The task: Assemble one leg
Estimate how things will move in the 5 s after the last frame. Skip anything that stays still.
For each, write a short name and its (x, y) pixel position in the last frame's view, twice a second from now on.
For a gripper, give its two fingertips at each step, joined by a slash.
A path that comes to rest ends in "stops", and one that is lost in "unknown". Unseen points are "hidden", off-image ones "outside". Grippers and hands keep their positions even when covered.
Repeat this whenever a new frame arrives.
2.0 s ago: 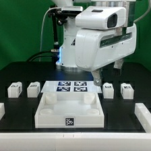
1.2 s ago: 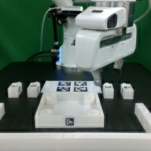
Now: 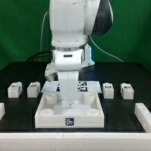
white square tabletop: (70, 110) (69, 112) (69, 114) (70, 115) (98, 120) (110, 123) stops
gripper: (71, 103)/(71, 93) (68, 103)/(68, 96) (68, 100)/(68, 99) (69, 100)/(69, 99) (92, 105)/(92, 104) (104, 108)/(103, 107) (103, 110)/(102, 104) (104, 113)/(101, 102) (103, 110)/(102, 100) (115, 87)/(123, 80) (125, 83)/(143, 78)

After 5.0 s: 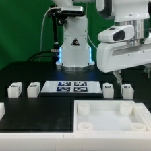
white table leg with markers: (127, 91) (127, 91) (127, 91) (127, 91) (127, 91) (128, 91) (130, 91) (130, 88) (130, 80) (136, 70) (139, 66)
gripper: (125, 83)/(143, 78) (120, 86)/(142, 83) (123, 83)/(145, 81) (124, 85)/(146, 83) (122, 87)/(143, 85) (121, 91)/(142, 90) (125, 91)/(138, 90) (127, 91)/(136, 90) (127, 84)/(136, 83) (128, 67)/(140, 65) (135, 63)/(147, 61)

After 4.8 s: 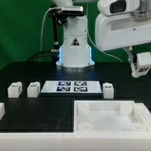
white table leg with markers: (142, 64) (135, 70) (145, 73) (144, 83) (142, 104) (141, 108) (138, 110) (135, 109) stops
gripper: (136, 62)/(148, 59) (129, 64)/(142, 62) (139, 61)/outside (138, 76)/outside (135, 96)/(148, 93) (133, 99)/(147, 97) (130, 103)/(143, 101) (124, 105)/(150, 100) (122, 105)/outside (122, 98)/outside (122, 102)/outside

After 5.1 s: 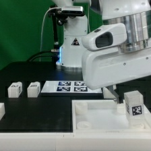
white table leg with markers: (135, 109) (136, 109) (140, 110) (140, 110) (141, 111) (141, 111) (140, 111) (140, 111) (137, 111) (137, 111) (139, 112)
gripper: (123, 102)/outside (126, 103)/outside (135, 100)/(150, 98) (135, 99)/(148, 101) (140, 98)/(149, 103) (132, 99)/outside (128, 106)/outside (125, 112)/outside (130, 110)/(145, 108) (130, 107)/(141, 110) (134, 106)/(143, 111)

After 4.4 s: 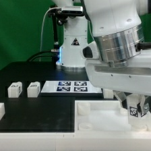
white table leg with markers: (137, 111) (138, 112) (140, 112) (141, 112) (140, 112) (139, 112) (140, 113) (140, 113) (141, 113) (140, 113) (139, 113)
gripper: (129, 108)/(142, 110) (134, 106)/(142, 111) (129, 103)/outside (124, 109)/outside (132, 107)/(147, 106) (136, 106)/(149, 108) (141, 105)/(149, 111) (132, 105)/outside (127, 109)/outside (129, 112)/outside (133, 109)/(147, 110)

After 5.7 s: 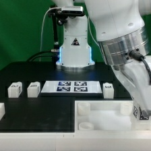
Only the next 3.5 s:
white square tabletop: (110, 123) (110, 123) (110, 123) (110, 123) (110, 123) (110, 122) (110, 119) (110, 122)
gripper: (140, 107)/(146, 112) (134, 106)/outside (128, 109)/outside (127, 113)/outside (132, 111)/(147, 112) (136, 109)/(143, 114) (139, 108)/(139, 115) (141, 106)/(139, 117)

